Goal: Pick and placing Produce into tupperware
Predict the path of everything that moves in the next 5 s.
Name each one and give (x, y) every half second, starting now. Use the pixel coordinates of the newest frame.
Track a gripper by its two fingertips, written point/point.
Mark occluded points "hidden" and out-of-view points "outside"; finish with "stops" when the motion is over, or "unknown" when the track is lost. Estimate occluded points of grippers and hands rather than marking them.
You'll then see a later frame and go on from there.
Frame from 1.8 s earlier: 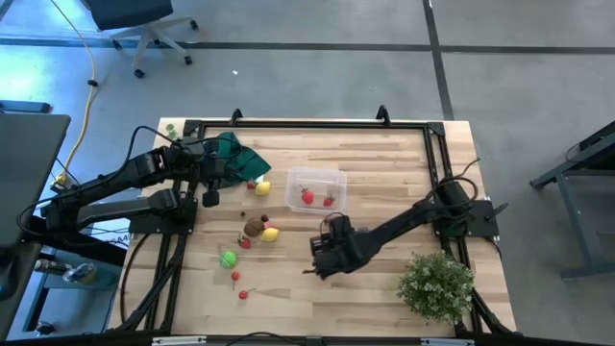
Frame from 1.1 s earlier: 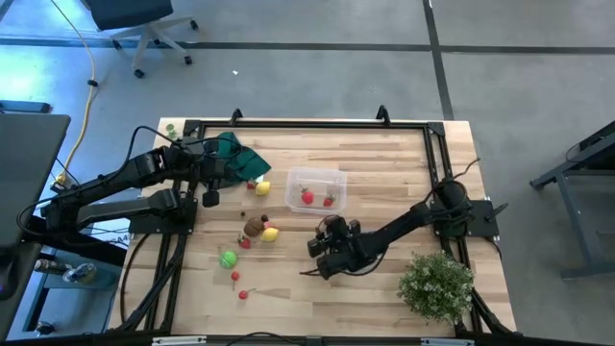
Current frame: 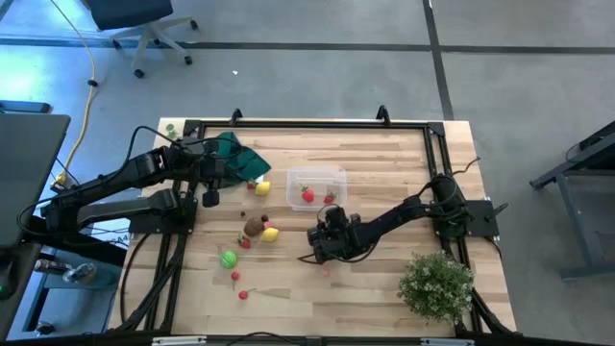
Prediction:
robot's right gripper: (319, 220)/(327, 217) (325, 221)/(332, 220) (329, 222)/(336, 221) (334, 222)/(341, 222) (334, 227)/(342, 226) (332, 226)/(339, 223) (333, 221)/(341, 218) (330, 218)/(342, 214) (329, 217)/(342, 212) stops

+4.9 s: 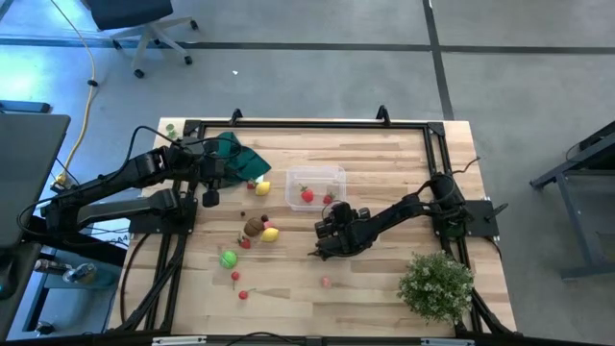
robot's right gripper: (330, 213)/(340, 210) (331, 216)/(338, 214) (332, 215)/(339, 213) (333, 213)/(339, 211) (335, 213)/(339, 212) (335, 215)/(338, 215) (335, 221)/(338, 221) (327, 218)/(330, 217) (303, 180)/(306, 178) (311, 170)/(314, 169) (313, 188)/(316, 187)

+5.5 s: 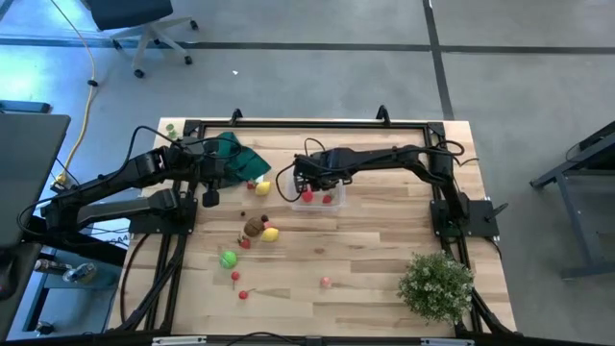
robot's right gripper: (316, 186)/(319, 185) (316, 185)/(322, 184) (316, 185)/(322, 184) (309, 183)/(315, 180) (326, 219)/(329, 213) (329, 253)/(328, 246) (332, 260)/(329, 252) (335, 267)/(329, 251) (327, 284)/(319, 269) stops

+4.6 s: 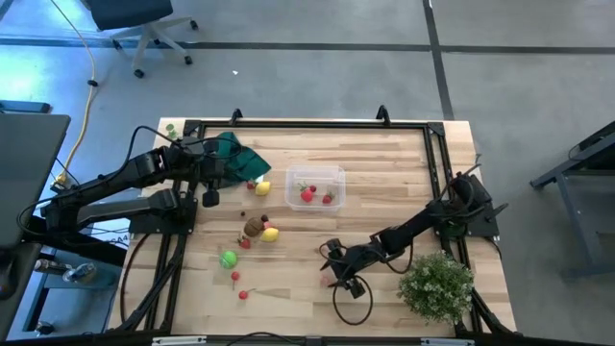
small pink peach: (326, 282) (326, 282) (326, 282) (326, 282) (326, 282) (326, 282) (325, 282) (321, 283) (305, 235) (289, 187) hidden
robot's right gripper: (328, 287)/(321, 272) (328, 287)/(321, 272) (327, 288)/(320, 273) (328, 290)/(321, 277) (325, 290)/(319, 277) (326, 289)/(321, 279) (326, 289)/(322, 281) (323, 289)/(319, 281) (299, 257)/(297, 248) (291, 185)/(294, 177) (310, 190)/(315, 185)

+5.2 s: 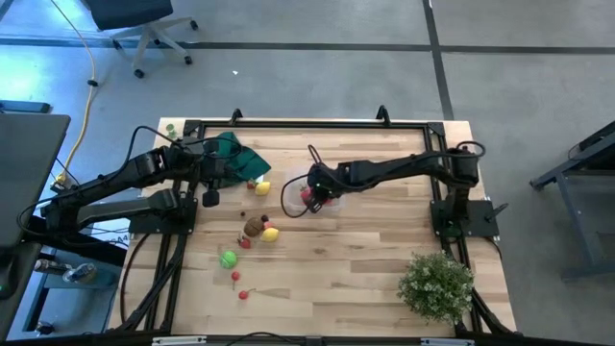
clear plastic container: (315, 188) (315, 188) (315, 188) (315, 188) (316, 188) (323, 188) (328, 188) stops
robot's right gripper: (314, 195)/(319, 191) (318, 202)/(322, 197) (317, 202)/(322, 196) (312, 190)/(317, 185) (326, 188)/(332, 184) (338, 192)/(344, 187) (346, 189)/(352, 184) (331, 182)/(336, 178) (326, 174)/(332, 168) (322, 201)/(327, 195) (323, 205)/(328, 200)

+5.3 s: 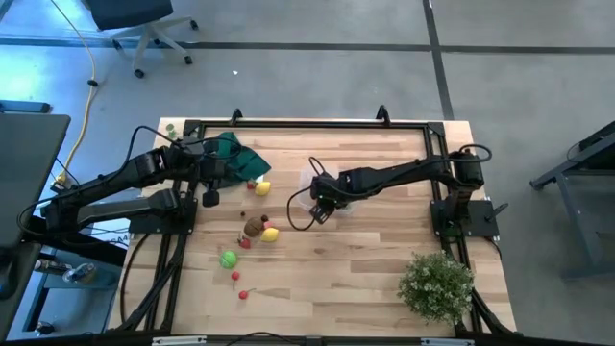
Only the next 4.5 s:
clear plastic container: (328, 191) (326, 205) (323, 217) stops
robot's right gripper: (322, 207)/(327, 202) (319, 222)/(325, 217) (312, 236)/(317, 230) (311, 235)/(316, 228) (306, 204)/(308, 197) (347, 182)/(347, 178) (359, 191)/(359, 187) (367, 191)/(367, 186) (373, 191)/(373, 187) (373, 191)/(373, 187)

